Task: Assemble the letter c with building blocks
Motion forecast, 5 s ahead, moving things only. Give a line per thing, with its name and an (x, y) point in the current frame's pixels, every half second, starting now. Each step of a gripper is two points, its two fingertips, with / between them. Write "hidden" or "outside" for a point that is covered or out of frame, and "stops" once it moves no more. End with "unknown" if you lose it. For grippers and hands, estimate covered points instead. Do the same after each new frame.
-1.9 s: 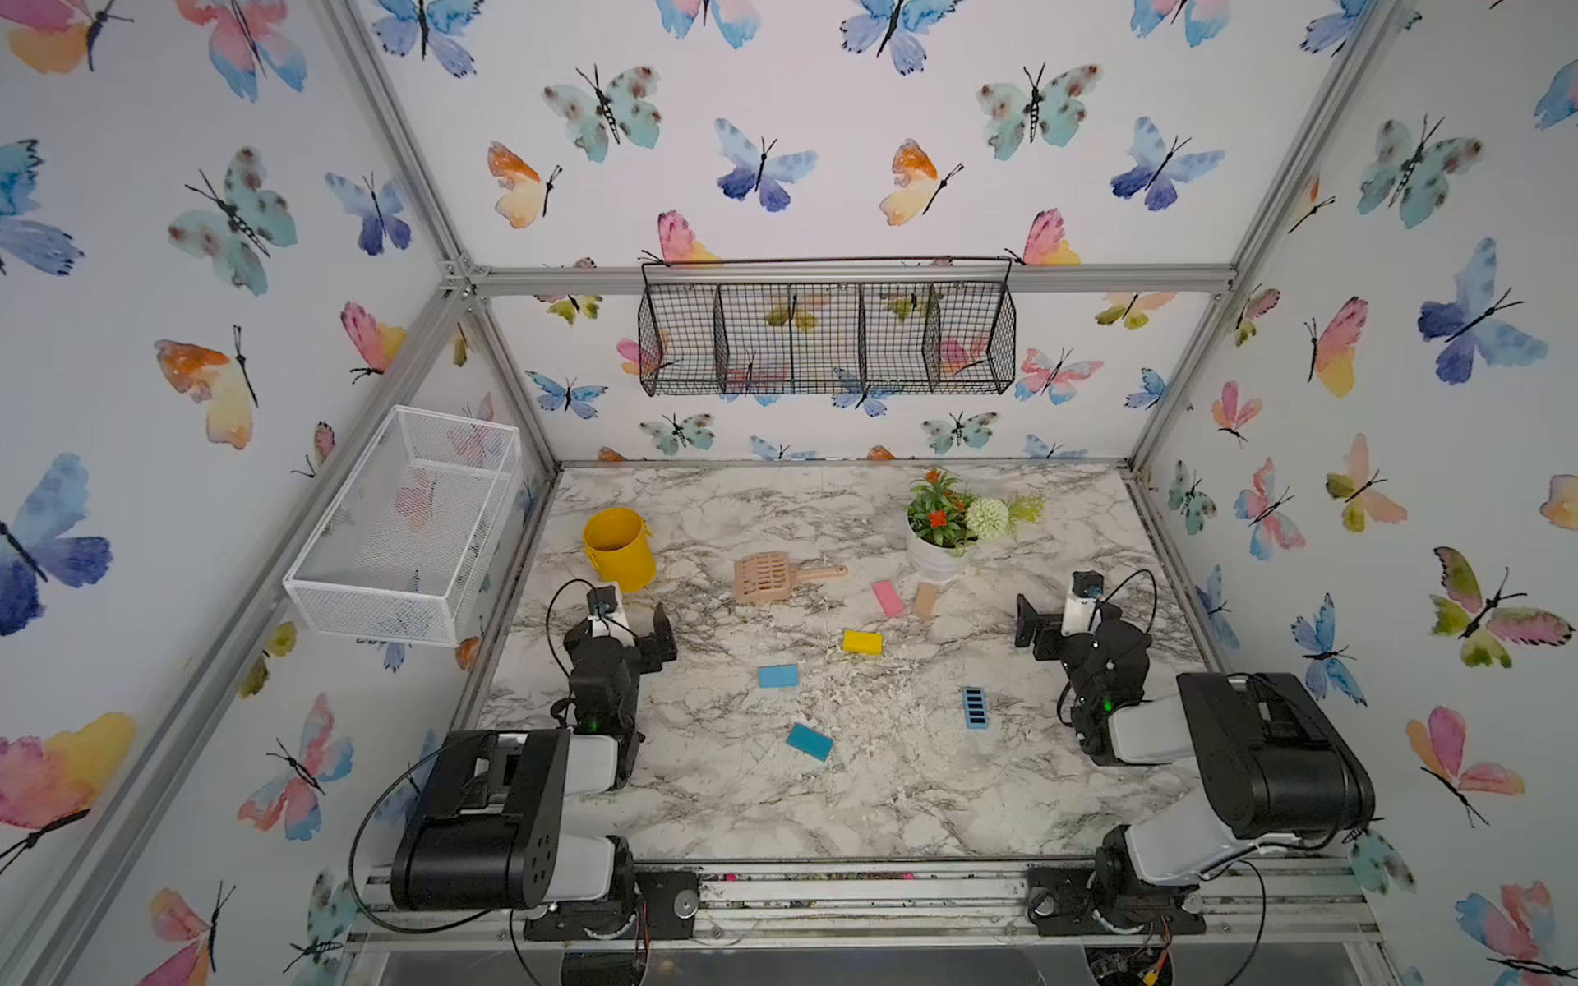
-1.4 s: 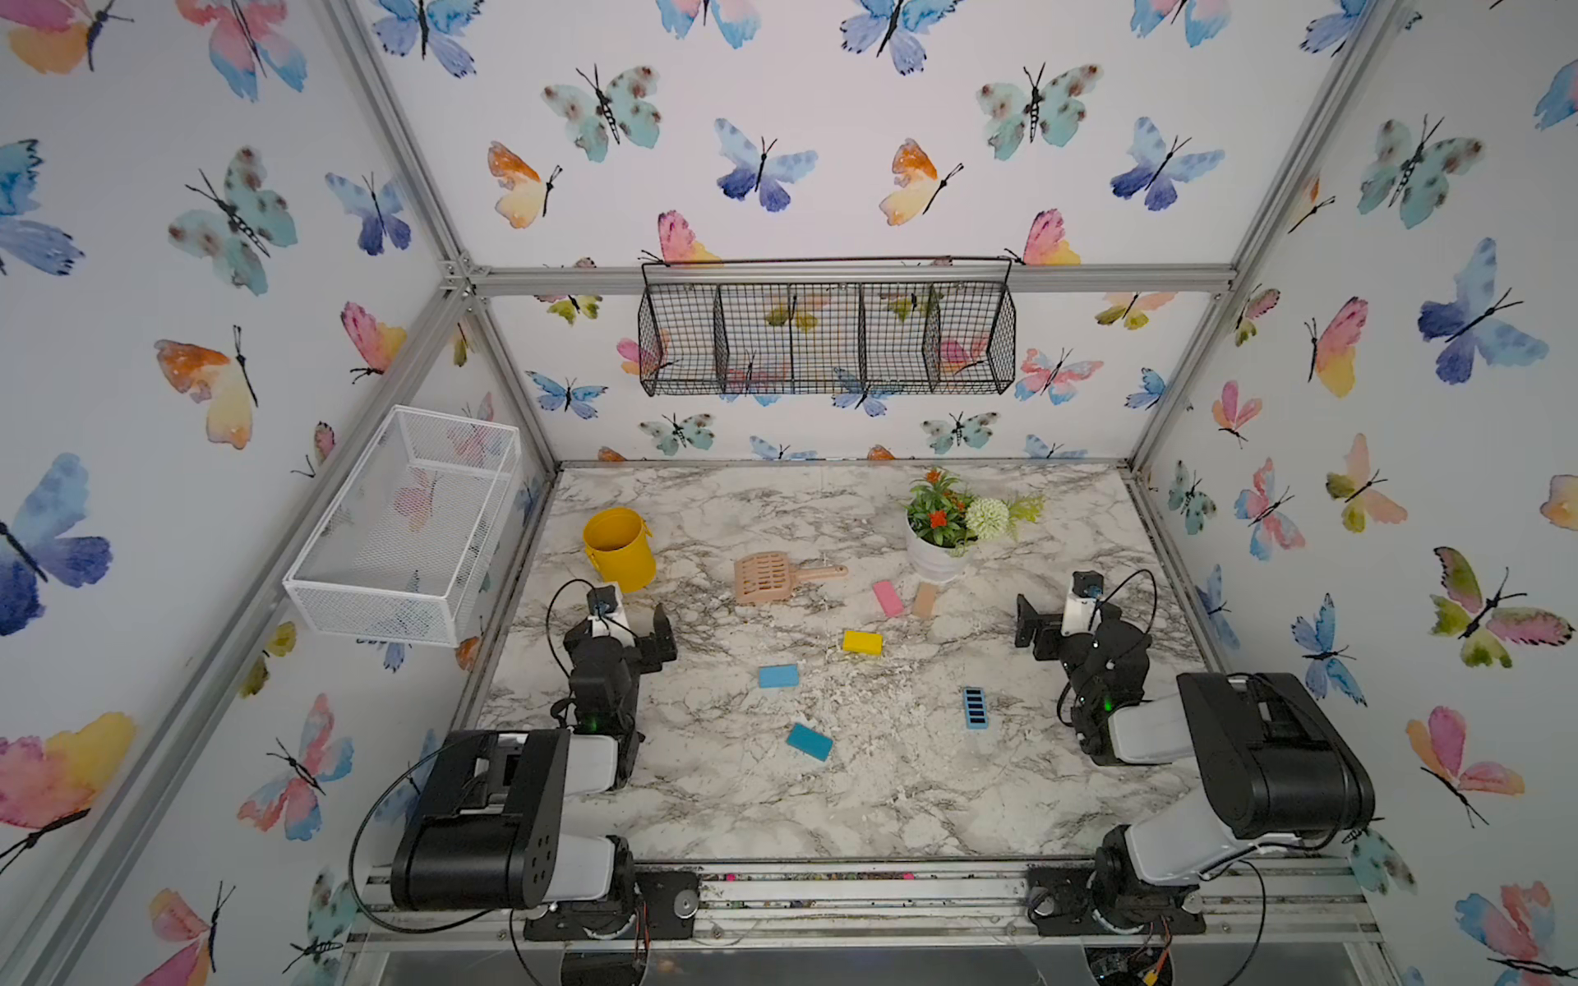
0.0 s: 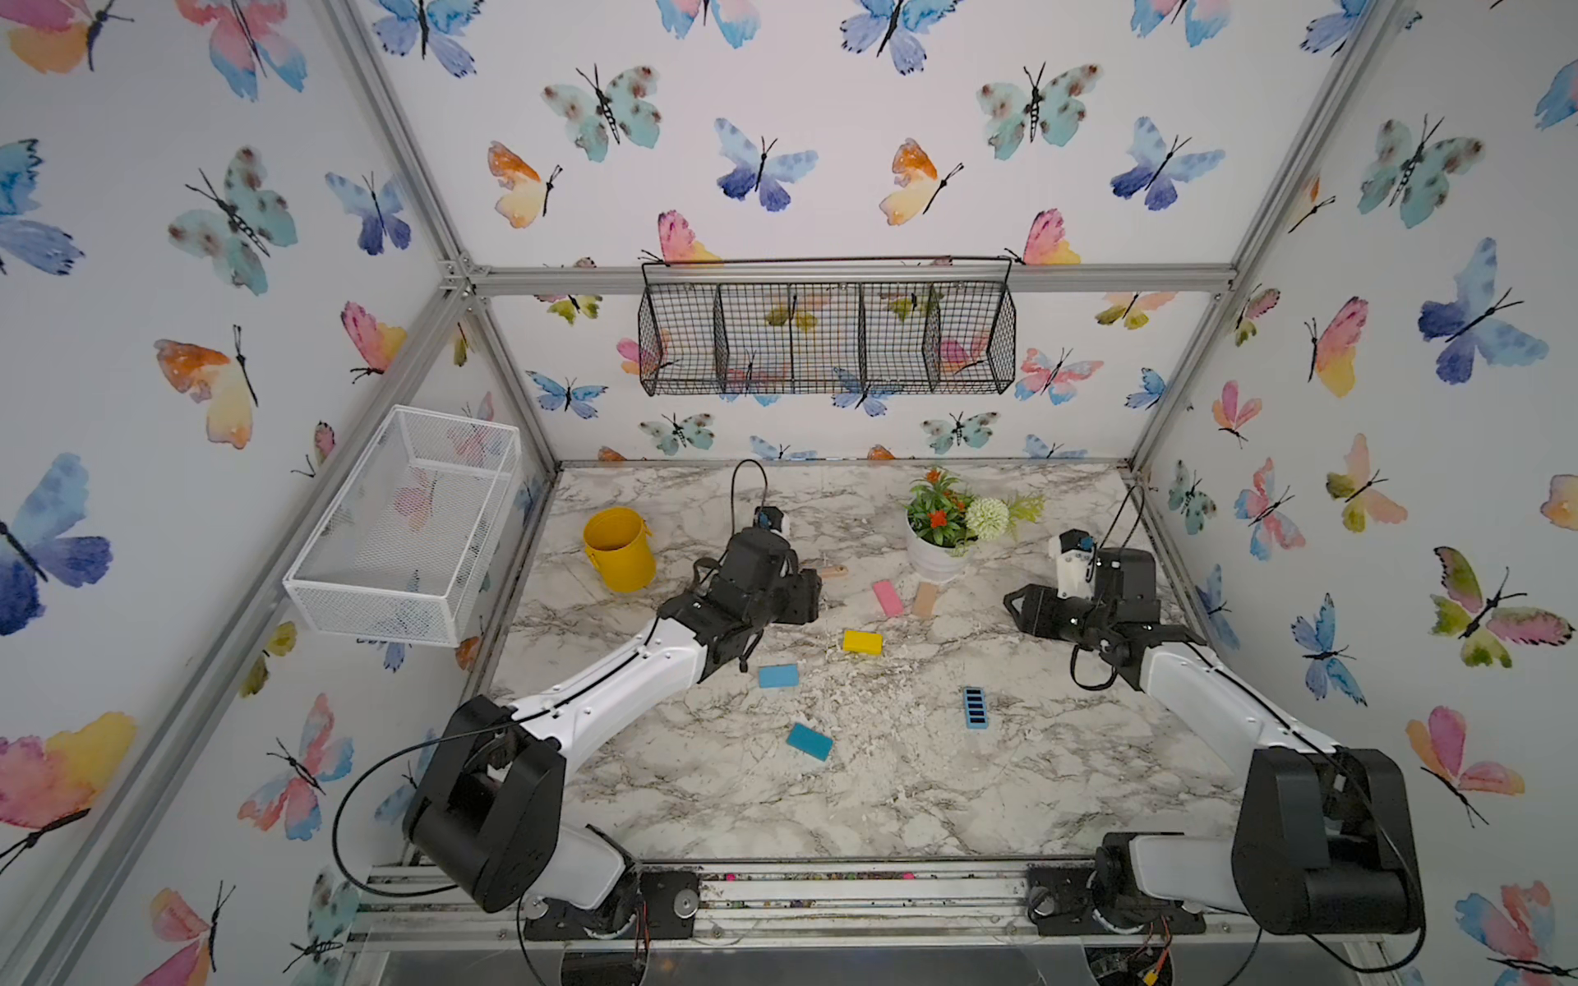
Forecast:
light blue building block: (974, 707) (974, 707) (974, 707) (974, 707) (974, 706) (947, 700) (915, 696) (904, 697) stops
left gripper: (759, 577)/(816, 574) (786, 604)/(838, 601) (799, 643)/(848, 643) (799, 647)/(848, 647) (799, 650)/(848, 650) (798, 651)/(847, 652) (795, 652)/(844, 655) (792, 657)/(841, 659) (789, 661)/(838, 663) (779, 670)/(828, 673) (769, 679)/(818, 683)
right gripper: (1003, 599)/(1058, 587) (949, 656)/(996, 648) (959, 683)/(1003, 680) (961, 697)/(995, 694) (962, 703)/(988, 700) (934, 696)/(959, 694) (903, 687)/(930, 684) (892, 680)/(923, 676) (880, 673)/(917, 668) (867, 653)/(898, 660) (853, 633)/(879, 652)

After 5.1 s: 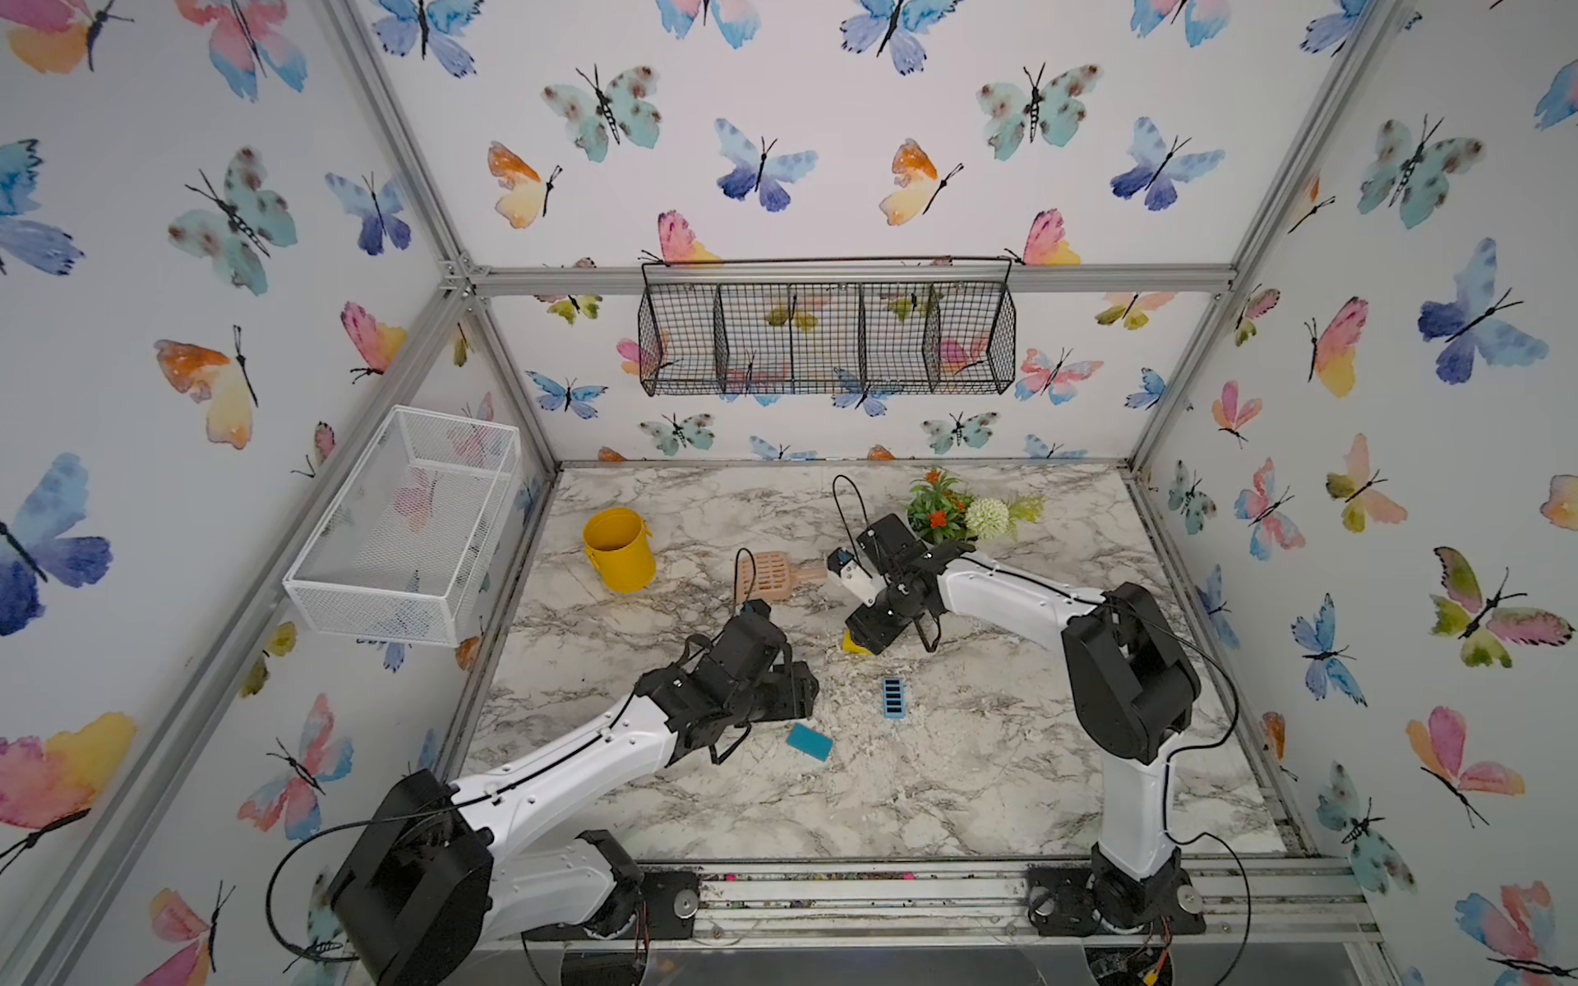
light blue building block: (893, 698) (893, 698) (893, 698) (893, 698) (893, 698) (893, 698) (893, 698) hidden hidden hidden (858, 644)
left gripper: (767, 680)/(816, 685) (767, 680)/(816, 685) (767, 680)/(816, 685) (767, 680)/(816, 685) (768, 680)/(818, 685) (775, 675)/(824, 682) (790, 665)/(839, 674) (794, 662)/(843, 672) (789, 666)/(838, 675) (787, 663)/(836, 677) (791, 638)/(840, 668)
right gripper: (851, 629)/(875, 651) (846, 631)/(870, 651) (848, 634)/(868, 653) (852, 634)/(868, 655) (853, 635)/(871, 657) (866, 636)/(889, 651) (880, 664)/(908, 666) (880, 692)/(911, 689) (878, 700)/(905, 698) (870, 684)/(894, 682) (849, 644)/(867, 647)

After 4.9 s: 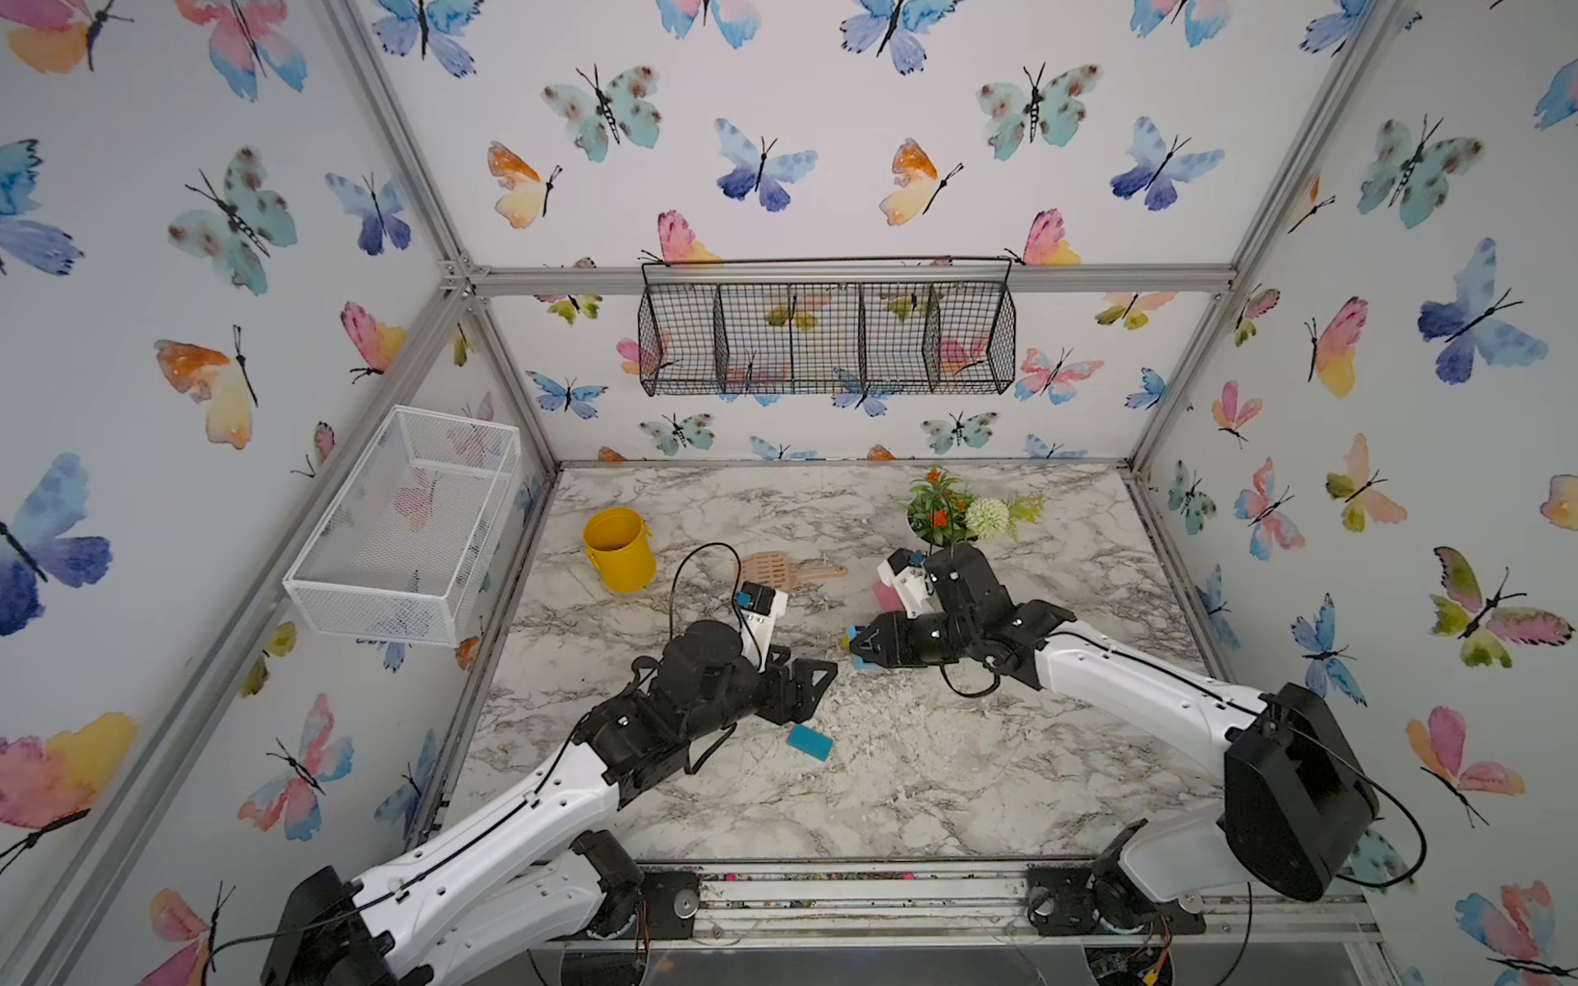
left gripper: (789, 641)/(838, 666) (800, 626)/(847, 676) (825, 613)/(861, 676) (837, 605)/(867, 669) (845, 599)/(874, 660) (855, 598)/(878, 657) (860, 597)/(878, 651) (859, 598)/(876, 651) (854, 617)/(871, 666) (854, 645)/(866, 688) (857, 663)/(865, 703)
right gripper: (848, 648)/(868, 651) (855, 624)/(861, 631) (858, 623)/(860, 633) (856, 624)/(858, 634) (856, 621)/(858, 631) (857, 621)/(859, 631) (864, 615)/(866, 625) (879, 595)/(882, 604) (906, 597)/(914, 608) (922, 613)/(938, 624) (922, 618)/(941, 628)

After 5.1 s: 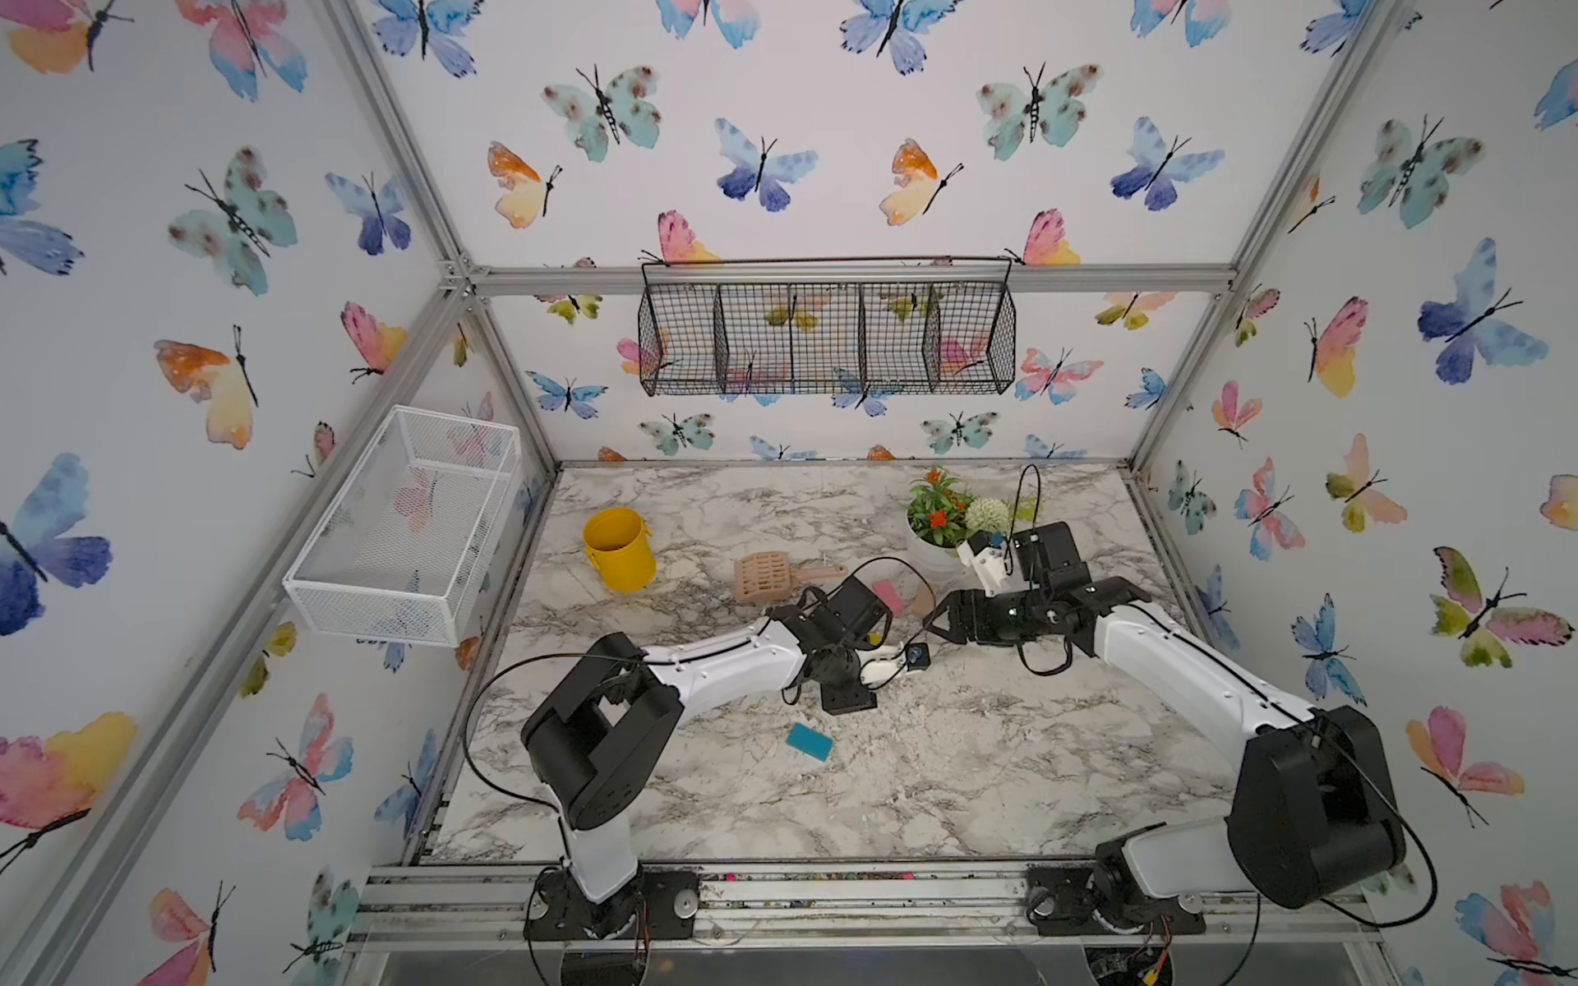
left gripper: (858, 666)/(865, 705) (860, 663)/(868, 703) (861, 660)/(869, 701) (868, 643)/(882, 683) (836, 584)/(876, 623) (762, 585)/(817, 616) (745, 583)/(804, 608) (740, 587)/(799, 606) stops
right gripper: (922, 619)/(942, 629) (927, 621)/(947, 631) (939, 626)/(959, 634) (941, 631)/(961, 639) (924, 644)/(946, 653) (877, 624)/(899, 641) (853, 630)/(874, 652) (848, 634)/(865, 658) (851, 634)/(865, 656) (846, 631)/(870, 638) (846, 638)/(872, 638)

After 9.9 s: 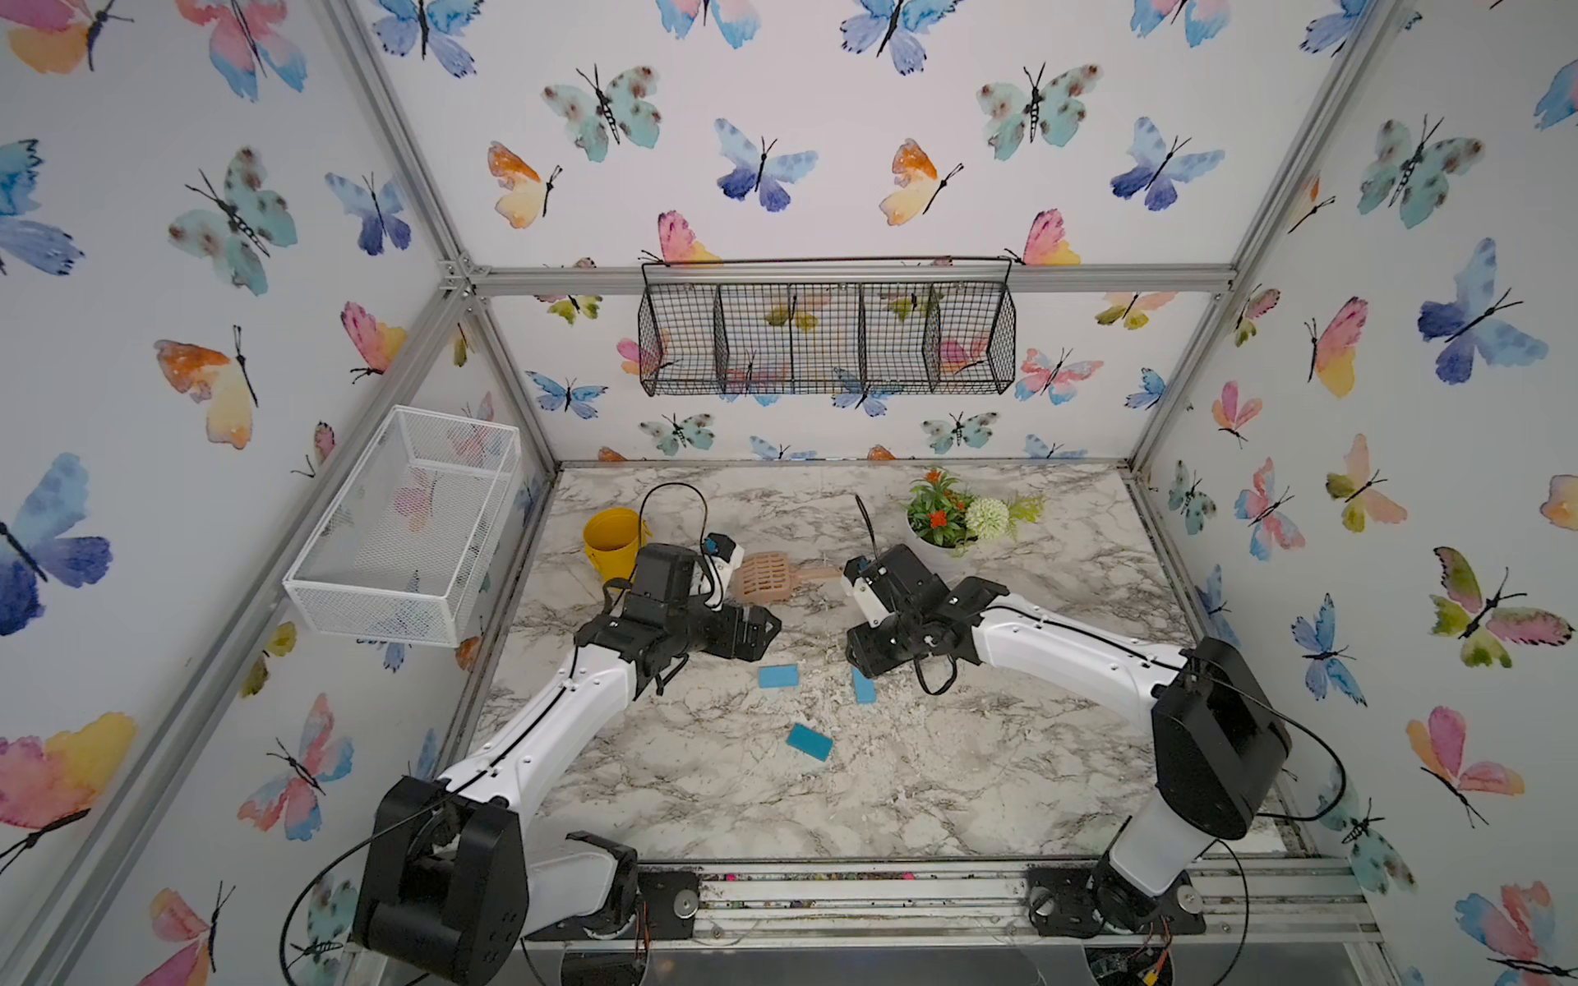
right gripper: (848, 656)/(873, 668) (890, 631)/(915, 636) (913, 623)/(935, 628) (927, 618)/(946, 622) (927, 614)/(944, 617) (897, 591)/(921, 593) (886, 598)/(908, 610) stops

